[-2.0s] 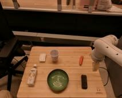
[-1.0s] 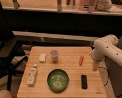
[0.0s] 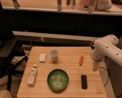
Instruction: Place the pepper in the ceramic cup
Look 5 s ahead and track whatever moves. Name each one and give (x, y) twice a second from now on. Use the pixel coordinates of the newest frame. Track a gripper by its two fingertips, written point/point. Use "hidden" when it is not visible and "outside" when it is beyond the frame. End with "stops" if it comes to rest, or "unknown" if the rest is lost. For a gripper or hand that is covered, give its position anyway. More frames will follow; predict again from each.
robot's right gripper: (94, 71)/(91, 57) (91, 68)/(88, 55) (90, 67)/(86, 54) (89, 67)/(85, 54) (88, 65)/(83, 53) (88, 65)/(83, 54) (87, 65)/(82, 54) (87, 65)/(82, 55) (86, 67)/(81, 57) (86, 67)/(81, 57) (85, 67)/(80, 58)

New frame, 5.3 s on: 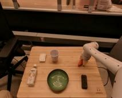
red pepper: (81, 63) (80, 62) (78, 59) (74, 56) (70, 55) (66, 54) (63, 54) (61, 53) (60, 53) (58, 53) (57, 53)
robot's right gripper: (84, 65)/(81, 60) (82, 62)/(82, 61) (82, 59)/(81, 58) (77, 56)/(77, 55) (73, 54)/(72, 53) (69, 54)/(68, 53) (66, 53)/(65, 52) (64, 53)/(63, 52) (62, 52)/(61, 52) (61, 52)/(60, 52) (60, 52)/(59, 51)

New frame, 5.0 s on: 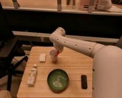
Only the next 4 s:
robot's right gripper: (60, 52)/(59, 51) (59, 52)/(58, 51) (60, 52)/(57, 51) (61, 53)/(56, 50) (61, 52)/(57, 50) (59, 51)/(57, 50) (61, 52)/(56, 49) (63, 53)/(53, 47) (62, 52)/(54, 48)

